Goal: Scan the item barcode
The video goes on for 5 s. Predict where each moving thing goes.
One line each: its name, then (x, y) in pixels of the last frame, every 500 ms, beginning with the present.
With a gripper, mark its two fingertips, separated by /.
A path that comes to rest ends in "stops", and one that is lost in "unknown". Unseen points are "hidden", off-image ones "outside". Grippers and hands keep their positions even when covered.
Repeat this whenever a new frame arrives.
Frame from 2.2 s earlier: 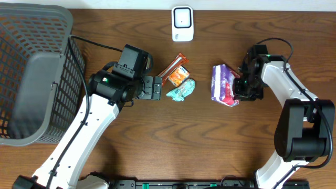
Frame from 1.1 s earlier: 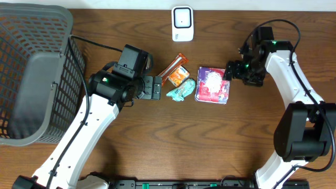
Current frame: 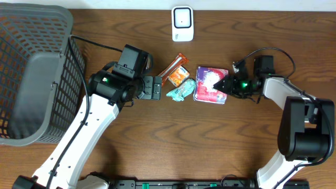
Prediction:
pink and purple packet: (211, 85) (224, 81) (235, 76) (221, 81) (210, 78) stops
right gripper: (214, 87)/(225, 92) (228, 82)/(233, 85) (228, 80)/(231, 83) (204, 82)/(211, 85) (193, 70)/(212, 71) (215, 67)/(235, 71) (238, 65)/(258, 72) (226, 75)/(244, 83) (223, 75)/(243, 78) (209, 84)/(229, 87) (209, 87)/(227, 94)

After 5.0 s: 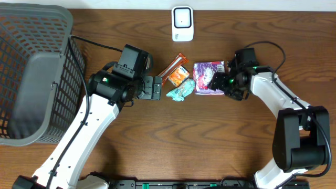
pink and purple packet: (210, 78) (211, 78) (211, 78) (210, 77) (205, 61) (199, 41) (197, 34) (199, 36) (202, 41) (214, 52) (226, 64)
right gripper: (209, 87)/(227, 94) (204, 74)/(221, 78) (194, 72)/(210, 77) (193, 87)/(200, 79) (193, 69)/(198, 63) (193, 42)/(198, 44) (196, 31)/(202, 36) (200, 31)/(209, 36) (205, 33)/(217, 39) (214, 46)/(230, 51) (224, 58)/(243, 63)

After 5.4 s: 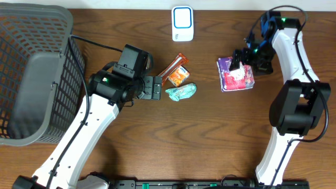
pink and purple packet: (235, 74) (235, 74) (217, 58) (191, 17) (185, 15) (260, 33) (309, 59) (302, 49) stops
right gripper: (231, 68)/(254, 72) (235, 77)/(253, 81) (220, 63)/(225, 66) (192, 24)/(197, 30) (187, 27)/(191, 30) (261, 38)/(265, 43) (309, 61)/(314, 68) (294, 47)/(300, 58) (259, 41)/(273, 57) (190, 78)/(211, 81) (178, 87)/(200, 88)

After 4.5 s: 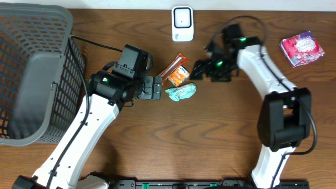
teal packet: (181, 92) (181, 92) (181, 92) (181, 92) (181, 93) (186, 93) (198, 96) (198, 96) (198, 96) (196, 96) (194, 92)
right gripper: (191, 78)/(213, 80) (178, 87)/(201, 88) (175, 93)/(198, 94) (176, 90)/(199, 95) (180, 88)/(200, 100) (187, 85)/(207, 102) (199, 83)/(220, 97) (190, 88)/(209, 96) (191, 96)/(204, 100) (192, 95)/(200, 98) (193, 86)/(200, 90)

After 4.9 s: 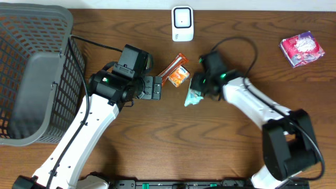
teal packet: (194, 92) (193, 92) (193, 92) (196, 93) (195, 92) (193, 91) (191, 57) (190, 12) (194, 14) (239, 33) (274, 49)
right gripper: (193, 87)/(200, 91) (192, 75)/(205, 84) (184, 92)/(203, 98) (189, 85)/(205, 88) (189, 89)/(201, 92) (189, 93)/(197, 95) (188, 63)/(194, 65) (187, 21)/(193, 23) (190, 19)/(195, 21) (235, 33)/(241, 35) (256, 44)/(268, 48)

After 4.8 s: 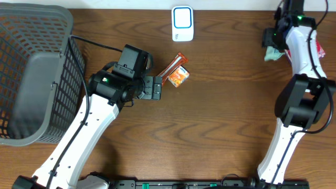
small orange packet: (178, 76) (178, 76) (178, 76) (181, 78) (184, 79) (190, 80) (193, 80) (193, 80) (188, 82) (197, 83) (200, 83)
right gripper: (269, 45)/(275, 47) (237, 44)/(258, 50) (185, 58)/(202, 65) (179, 69)/(197, 75) (174, 77)/(193, 82) (176, 74)/(195, 77) (178, 74)/(195, 77) (180, 78)/(194, 81) (184, 79)/(193, 81) (202, 77)/(213, 82) (201, 80)/(213, 84)

